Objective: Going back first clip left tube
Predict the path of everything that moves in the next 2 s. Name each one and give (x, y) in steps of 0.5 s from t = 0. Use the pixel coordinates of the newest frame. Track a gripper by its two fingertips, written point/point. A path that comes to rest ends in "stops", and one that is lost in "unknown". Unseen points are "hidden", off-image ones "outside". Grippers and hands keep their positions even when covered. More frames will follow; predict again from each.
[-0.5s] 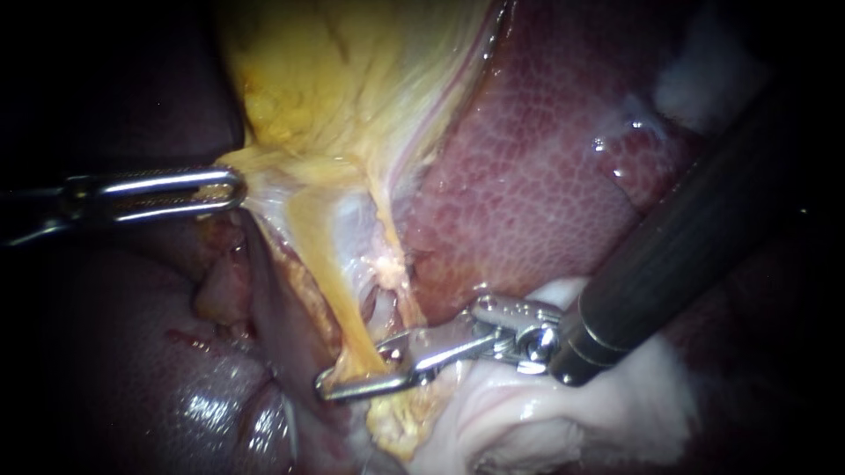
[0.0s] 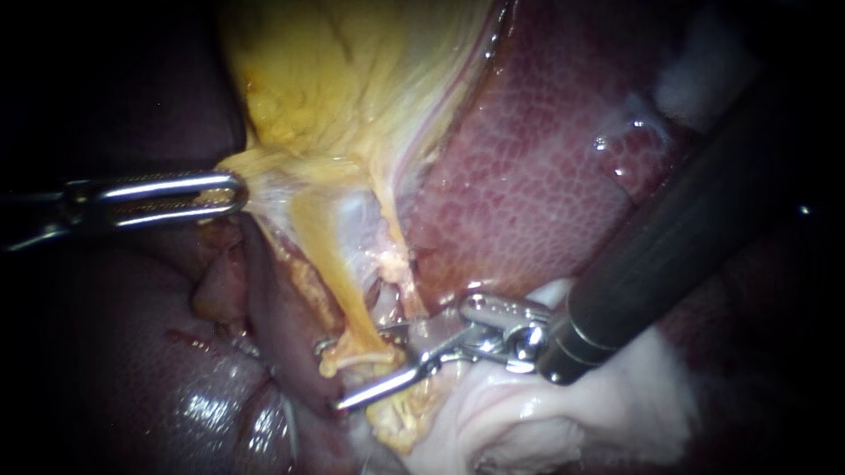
yellow gallbladder with duct: (355, 121) (358, 124) (360, 126) (367, 127) (376, 128)
white surgical clip: (362, 358) (364, 334) (393, 345) (394, 350) (400, 354)
left gripper: (246, 189)/(243, 199) (248, 194)/(246, 205) (250, 197)/(247, 208) (267, 208)/(264, 219) (289, 220)/(287, 231)
right gripper: (337, 406)/(319, 348) (353, 376)/(337, 317) (437, 360)/(420, 289) (516, 317)/(496, 240) (539, 309)/(520, 228)

